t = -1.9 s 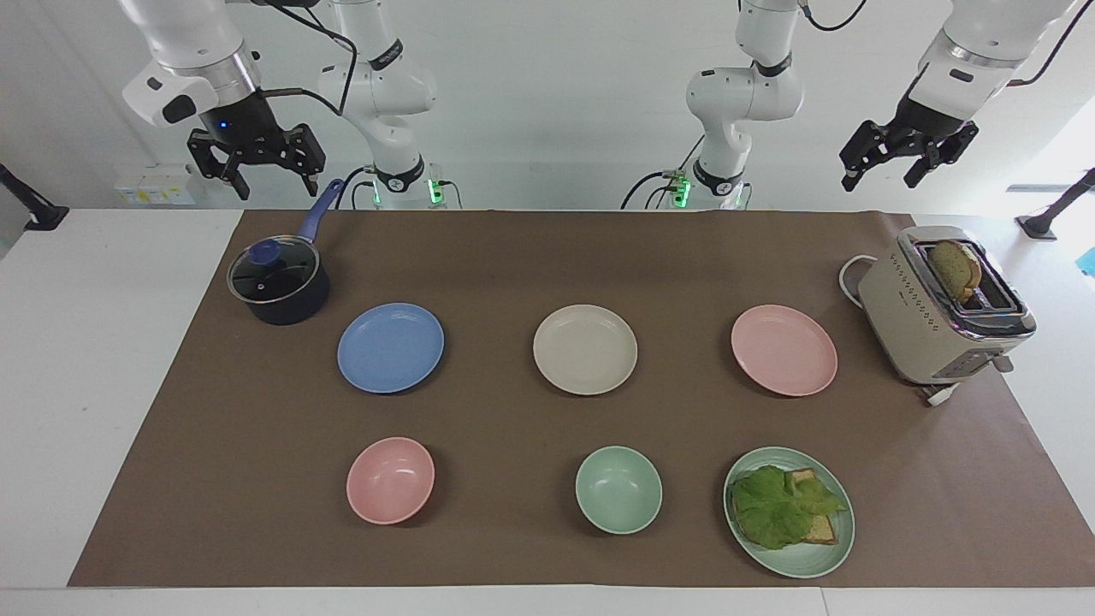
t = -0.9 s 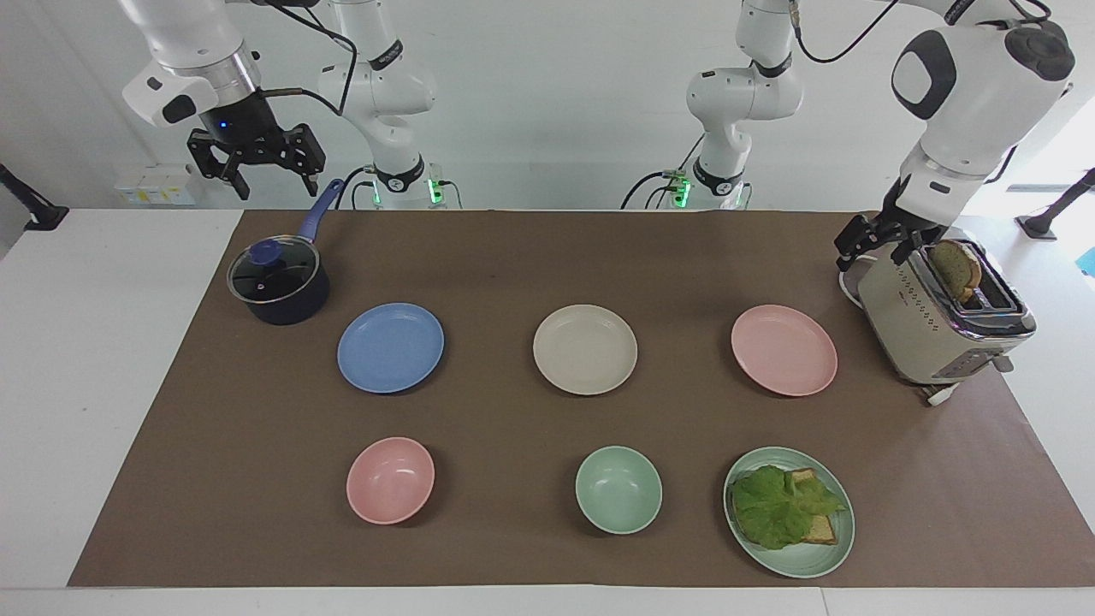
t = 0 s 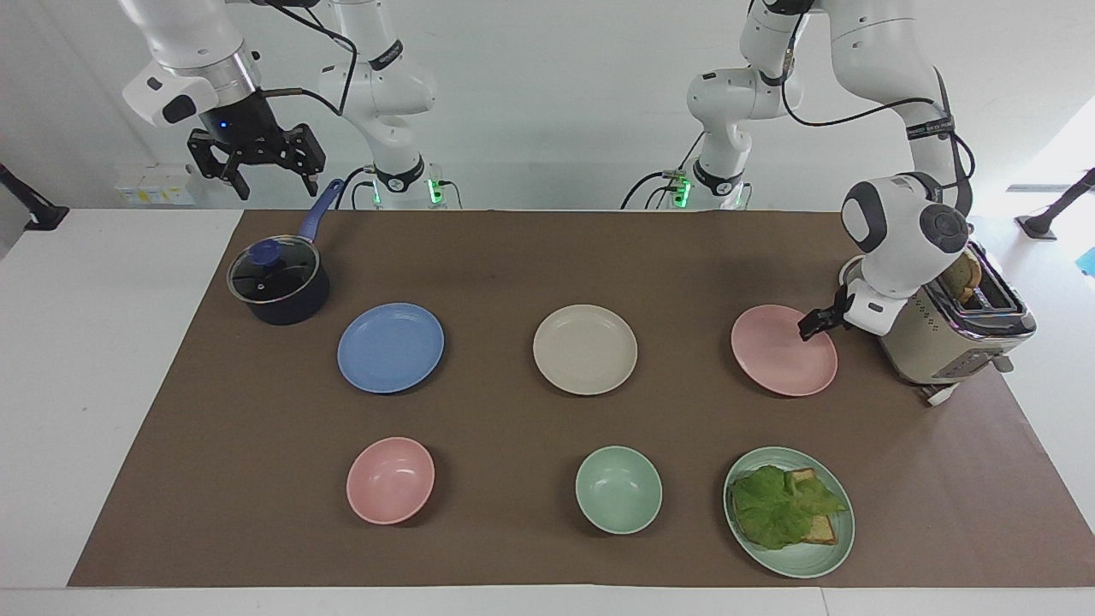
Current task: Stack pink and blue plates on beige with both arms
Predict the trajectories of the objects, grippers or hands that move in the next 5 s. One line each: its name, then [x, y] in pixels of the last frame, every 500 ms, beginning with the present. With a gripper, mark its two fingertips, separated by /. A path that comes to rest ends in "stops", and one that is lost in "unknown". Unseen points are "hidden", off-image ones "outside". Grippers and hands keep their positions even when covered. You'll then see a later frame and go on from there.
pink plate: [784, 349] [784, 349] [775, 342] [722, 331] [641, 330] [590, 337] [587, 346] stops
robot's left gripper: [807, 337]/[846, 326] [805, 334]/[830, 326] [816, 321]/[819, 320] [786, 310]/[788, 310] [685, 316]/[687, 315] [626, 320]/[628, 320] [624, 325]/[635, 322] [642, 330]/[681, 322] [775, 318]/[822, 314] [834, 271]/[891, 270] [848, 249]/[907, 247]

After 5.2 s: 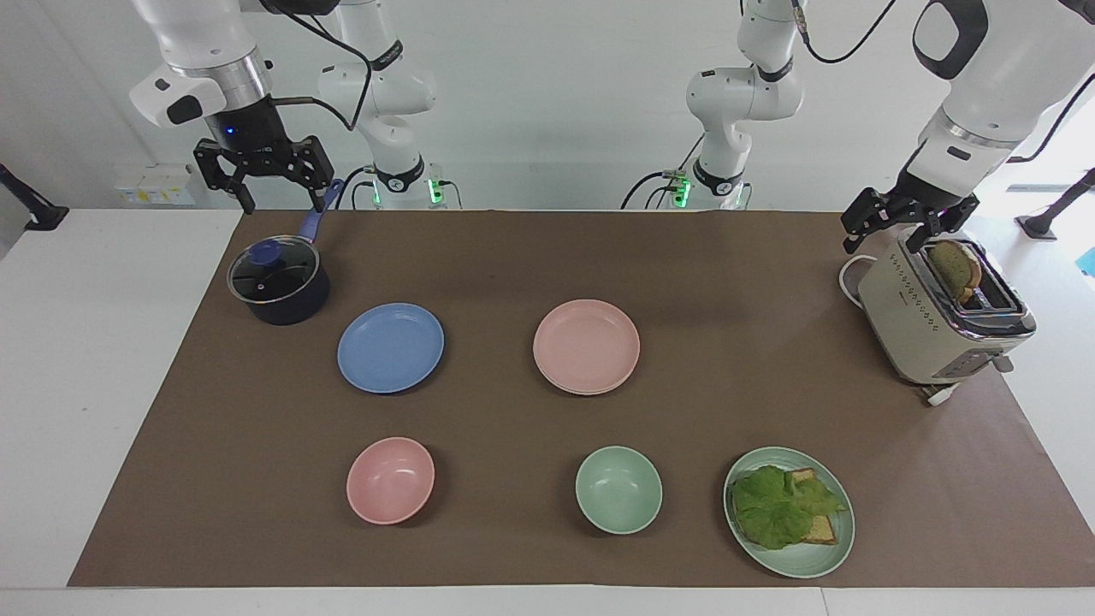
blue plate: [390, 347] [390, 347] [390, 347] [390, 347] [390, 347] [390, 347] [398, 338] [433, 309] [522, 316] [576, 330] [591, 338]
robot's right gripper: [253, 210]/[318, 208] [276, 278]/[335, 277] [309, 329]/[361, 325] [297, 348]/[344, 343] [321, 351]/[358, 348] [341, 350]/[346, 350] [335, 333]/[338, 332] [370, 305]/[373, 305] [469, 309]/[472, 309] [526, 321]/[528, 321] [542, 330]/[545, 330]

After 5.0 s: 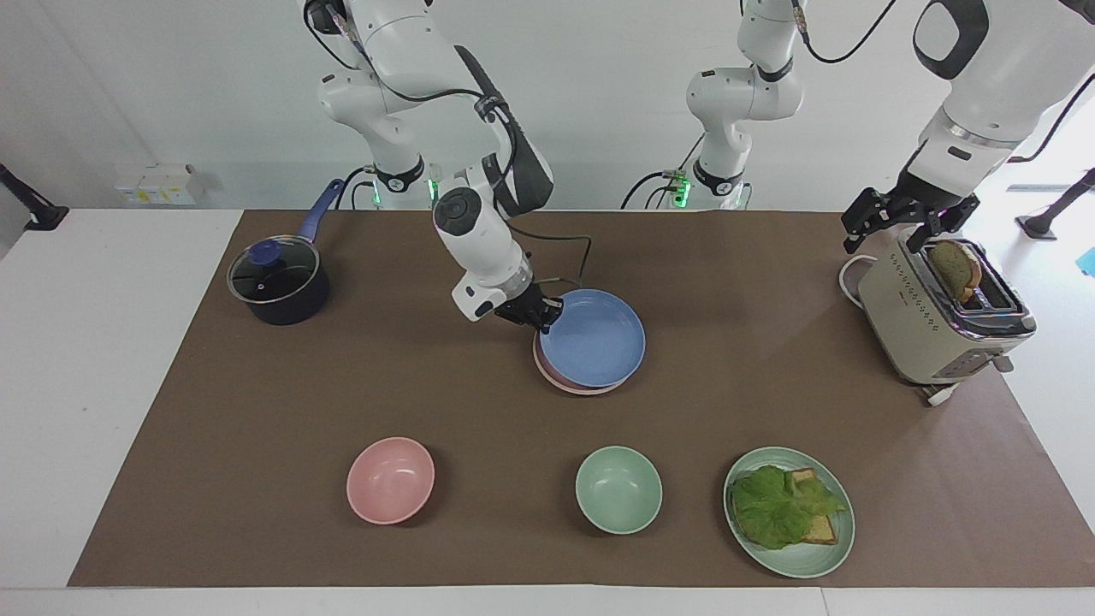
robot's right gripper: [542, 330]/[545, 330] [529, 332]/[550, 333] [483, 344]/[529, 342] [414, 322]/[467, 322] [336, 280]/[395, 284] [299, 237]/[361, 244] [257, 214]/[319, 218] [247, 215]/[311, 215] [246, 200]/[310, 199] stops

